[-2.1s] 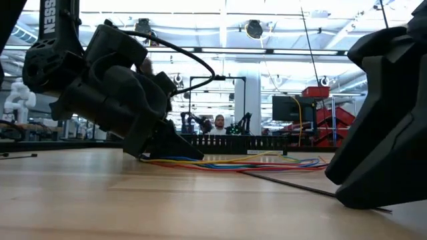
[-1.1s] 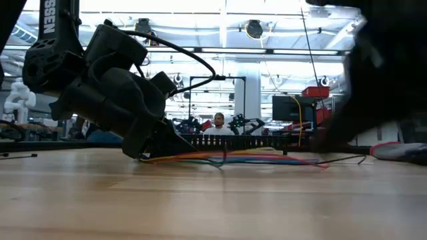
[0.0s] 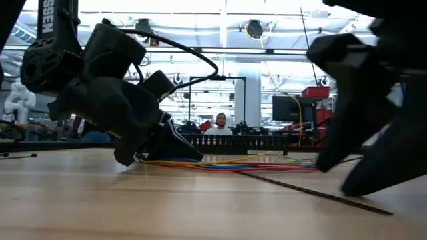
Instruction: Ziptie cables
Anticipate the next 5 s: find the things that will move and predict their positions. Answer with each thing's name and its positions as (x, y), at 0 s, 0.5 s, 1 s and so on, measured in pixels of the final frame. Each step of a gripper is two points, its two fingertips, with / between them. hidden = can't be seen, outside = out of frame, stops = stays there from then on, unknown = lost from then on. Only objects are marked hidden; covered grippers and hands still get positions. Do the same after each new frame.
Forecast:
multicolored wire bundle: (236, 164) (236, 164) (236, 164) (233, 165) (228, 167) (228, 167) (232, 166) (248, 169) (254, 172) (253, 175) (251, 176)
black zip tie: (276, 183) (240, 180) (199, 178) (195, 181) (230, 186) (240, 187) (264, 185) (307, 182) (326, 183) (334, 189) (336, 192)
robot's left gripper: (198, 161)/(198, 161) (199, 161)/(199, 161) (202, 160)/(202, 160) (201, 165)/(201, 165) (201, 167)/(201, 167) (216, 162)/(216, 162) (231, 147)/(231, 147) (262, 151)/(262, 151) (285, 170)/(285, 170) (290, 174)/(290, 174) (291, 179)/(291, 179)
robot's right gripper: (355, 226)/(327, 197) outside/(251, 216) (202, 212)/(203, 188) (199, 183)/(203, 166) (281, 188)/(273, 169) (287, 198)/(276, 177) (325, 197)/(311, 177) (422, 180)/(392, 162) outside outside outside

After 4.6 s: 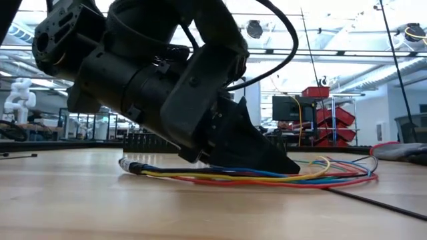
multicolored wire bundle: (252, 175) (251, 176) (250, 177) (250, 177) (250, 176) (250, 175) (249, 175) (247, 175) (245, 175) (243, 173) (240, 173)
black zip tie: (335, 191) (336, 193) (338, 195) (337, 194) (333, 193) (330, 192) (327, 191) (326, 191) (324, 192) (315, 191) (300, 166)
robot's left gripper: (290, 176)/(290, 176) (290, 179)/(290, 179) (290, 180)/(290, 180) (290, 179)/(290, 179) (290, 179)/(290, 179) (290, 179)/(290, 179) (290, 180)/(290, 180) (290, 180)/(290, 180) (290, 180)/(290, 180) (277, 153)/(277, 153) (246, 157)/(246, 157)
robot's right gripper: outside outside outside outside outside outside outside outside outside outside (278, 144)/(278, 144)

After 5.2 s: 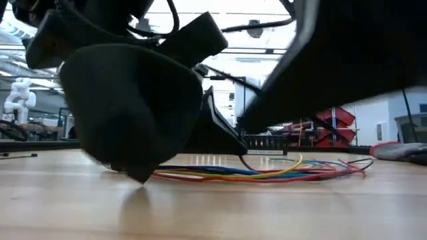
multicolored wire bundle: (239, 173) (234, 160) (235, 170) (233, 173) (231, 174) (231, 175) (231, 175) (229, 177) stops
black zip tie: (294, 157) (248, 137) (250, 152) (255, 167) (255, 180) (264, 190) (277, 190) (280, 191) stops
robot's left gripper: (243, 146)/(243, 146) (231, 96)/(231, 96) (225, 92)/(225, 92) (217, 85)/(217, 85) (222, 88)/(222, 88) (233, 115)/(233, 115) (244, 105)/(244, 105) (241, 108)/(241, 108) stops
robot's right gripper: (246, 124)/(246, 124) (222, 81)/(222, 81) (192, 147)/(192, 147) (194, 86)/(194, 86) (186, 21)/(191, 49) outside/(346, 1) outside outside outside outside/(358, 194) outside/(368, 208)

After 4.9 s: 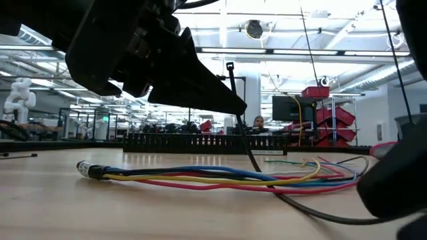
multicolored wire bundle: (228, 179) (228, 179) (227, 155) (220, 150) (217, 153) (218, 158) (218, 161) (222, 163) (222, 163) (224, 163) (225, 173)
black zip tie: (278, 192) (294, 200) (270, 129) (238, 108) (217, 107) (199, 105) (194, 105) (187, 104) (188, 104) (186, 105) (185, 123)
robot's left gripper: (241, 108)/(241, 108) (238, 113)/(238, 113) (237, 90)/(237, 90) (226, 55)/(226, 55) (207, 42)/(207, 42) (201, 47)/(201, 47) (190, 51)/(190, 51) (191, 52)/(191, 52) (191, 53)/(191, 53) (191, 55)/(191, 55) (186, 101)/(186, 101)
robot's right gripper: outside/(380, 212) (331, 230)/(330, 229) (282, 89)/(282, 89) (226, 100)/(226, 100) (200, 110)/(200, 110) (187, 115)/(187, 115) (184, 114)/(184, 114) (176, 117)/(176, 117) (177, 117)/(177, 117) (175, 115)/(175, 115) (174, 84)/(174, 84)

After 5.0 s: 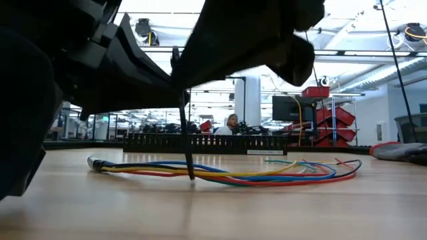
multicolored wire bundle: (225, 173) (225, 173) (231, 170) (236, 167) (236, 162) (236, 155) (235, 149) (235, 149) (234, 150) (234, 155) (235, 164)
black zip tie: (185, 123) (185, 117) (184, 112) (183, 106) (179, 101) (175, 96) (171, 91) (169, 92) (164, 91) (165, 95) (161, 104)
robot's left gripper: (186, 101)/(186, 101) (188, 89)/(188, 89) (184, 83)/(184, 83) (185, 81)/(185, 81) (185, 84)/(185, 84) (175, 75)/(175, 75) (173, 67)/(173, 67) (172, 67)/(172, 67) (169, 68)/(169, 68) (170, 72)/(170, 72) (170, 73)/(170, 73)
robot's right gripper: (174, 84)/(174, 84) (173, 97)/(173, 97) (179, 103)/(179, 103) (172, 96)/(172, 96) (163, 72)/(163, 72) (168, 78)/(168, 78) (165, 84)/(165, 84) (163, 88)/(163, 88) (158, 85)/(158, 85) (157, 81)/(163, 85) (155, 68)/(174, 83)

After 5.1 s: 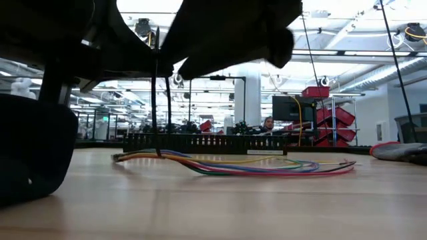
multicolored wire bundle: (235, 166) (235, 167) (235, 167) (235, 167) (235, 167) (235, 167) (235, 167) (231, 160) (231, 164) (227, 160) (228, 159)
black zip tie: (161, 105) (169, 147) (175, 155) (187, 163) (187, 164) (181, 163) (177, 150) (171, 117) (168, 120) (166, 105) (166, 103)
robot's left gripper: (171, 74)/(171, 74) (171, 76)/(171, 76) (170, 93)/(170, 93) (185, 110)/(185, 110) (187, 113)/(187, 113) (189, 116)/(189, 116) (189, 116)/(189, 116) (186, 97)/(186, 97) (174, 76)/(174, 76) (174, 59)/(174, 59) (171, 56)/(171, 56)
robot's right gripper: (162, 62)/(180, 75) (182, 52)/(197, 60) (240, 152)/(249, 152) (246, 190)/(246, 173) (206, 217)/(208, 188) (167, 212)/(170, 180) (164, 191)/(165, 189) (149, 140)/(149, 140) (155, 141)/(155, 141) (152, 127)/(152, 127) (156, 127)/(156, 127)

